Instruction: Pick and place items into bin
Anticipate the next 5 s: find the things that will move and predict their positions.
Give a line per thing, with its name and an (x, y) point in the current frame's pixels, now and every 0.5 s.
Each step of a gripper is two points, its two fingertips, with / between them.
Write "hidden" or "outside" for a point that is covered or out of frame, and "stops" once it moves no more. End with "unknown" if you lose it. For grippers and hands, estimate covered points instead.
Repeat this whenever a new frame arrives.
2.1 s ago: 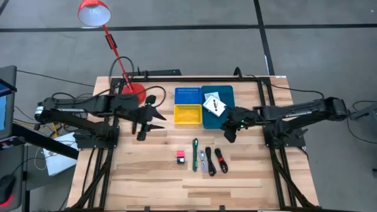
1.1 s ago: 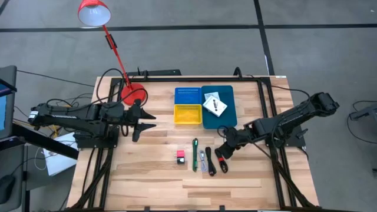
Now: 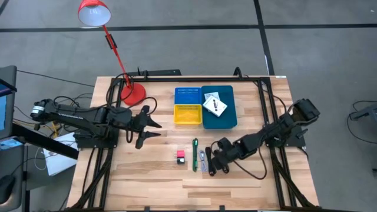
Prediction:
black cable with red strap: (221, 160) (217, 150) (196, 118) (193, 95) (190, 95) (186, 108) (184, 112) stops
robot's left gripper: (162, 127)/(162, 134) (162, 129)/(161, 136) (161, 134)/(160, 140) (161, 137)/(159, 144) (162, 132)/(161, 139) (162, 130)/(161, 137) (162, 130)/(160, 137) (160, 131)/(159, 138) (162, 130)/(160, 137) stops
robot's right gripper: (219, 160)/(222, 157) (213, 147)/(214, 146) (193, 116)/(194, 115) (191, 92)/(192, 91) (186, 95)/(186, 94) (183, 108)/(184, 107) (184, 114)/(186, 107) (195, 130)/(198, 123) (203, 150)/(207, 143) (208, 155)/(212, 149) (207, 162)/(211, 156)

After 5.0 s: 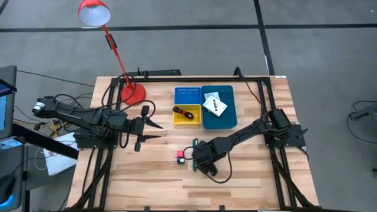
black coiled cable: (210, 161) (210, 157) (194, 125) (186, 114) stops
robot's right gripper: (207, 162)/(211, 156) (207, 156)/(208, 155) (191, 125)/(192, 124) (182, 109)/(182, 108) (181, 113)/(184, 108) (189, 128)/(193, 121) (197, 146)/(201, 138) (198, 152)/(202, 145) (201, 159)/(204, 152) (201, 168)/(204, 162) (199, 167)/(202, 160)

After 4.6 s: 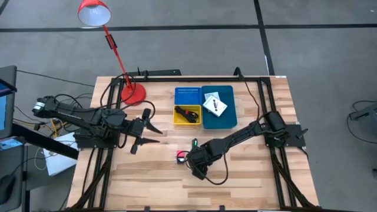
white coiled cable: hidden hidden hidden hidden (199, 150) (194, 124) (188, 92) (188, 104) (189, 111) stops
robot's left gripper: (163, 134)/(160, 142) (163, 135)/(160, 142) (163, 135)/(160, 142) (163, 135)/(160, 142) (162, 136)/(160, 143) (162, 136)/(160, 143) (161, 138)/(158, 145) (161, 140)/(158, 147) stops
robot's right gripper: (201, 168)/(204, 162) (198, 167)/(201, 161) (195, 164)/(199, 158) (195, 168)/(197, 164) (197, 152)/(198, 152) (189, 121)/(190, 121) (186, 105)/(186, 105) (186, 103)/(187, 101) (191, 126)/(192, 124) (191, 136)/(193, 134) (189, 140)/(196, 136)

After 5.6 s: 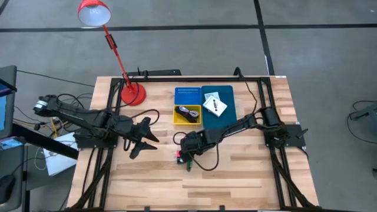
green coiled cable: (191, 155) (196, 152) (191, 143) (188, 125) (186, 115) (185, 114) stops
robot's left gripper: (160, 142)/(158, 148) (161, 143)/(160, 149) (161, 143)/(160, 149) (164, 139)/(162, 146) (167, 137)/(165, 144) (168, 136)/(166, 143) (168, 136)/(166, 143) (168, 136)/(166, 143) (168, 135)/(166, 142) (169, 123)/(169, 130) (176, 126)/(176, 133)
robot's right gripper: (189, 156)/(197, 153) (195, 153)/(196, 152) (191, 143)/(192, 143) (187, 122)/(188, 121) (189, 112)/(189, 112) (185, 111)/(185, 111) (186, 114)/(186, 110) (207, 123)/(207, 119) (206, 115)/(206, 110) (223, 102)/(222, 97) (231, 108)/(231, 103)

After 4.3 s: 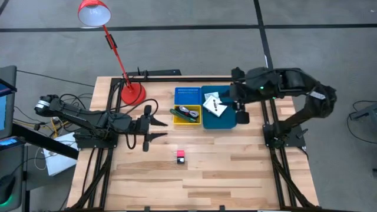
robot's left gripper: (168, 126)/(168, 133) (170, 123)/(170, 130) (183, 137)/(182, 144) (183, 141)/(182, 147) (182, 145)/(182, 151) (181, 147)/(181, 153) (180, 150)/(180, 155) stops
robot's right gripper: (219, 104)/(219, 99) (228, 106)/(228, 100) (232, 114)/(232, 109) (234, 123)/(234, 119) (236, 129)/(235, 124) (237, 132)/(236, 127) stops

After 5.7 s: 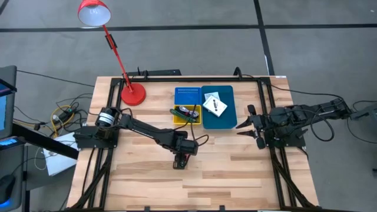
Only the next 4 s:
robot's left gripper: (184, 150)/(183, 156) (185, 153)/(184, 159) (185, 153)/(185, 159) (190, 148)/(189, 154) (188, 138)/(187, 144) (190, 116)/(190, 122) (187, 94)/(187, 99) stops

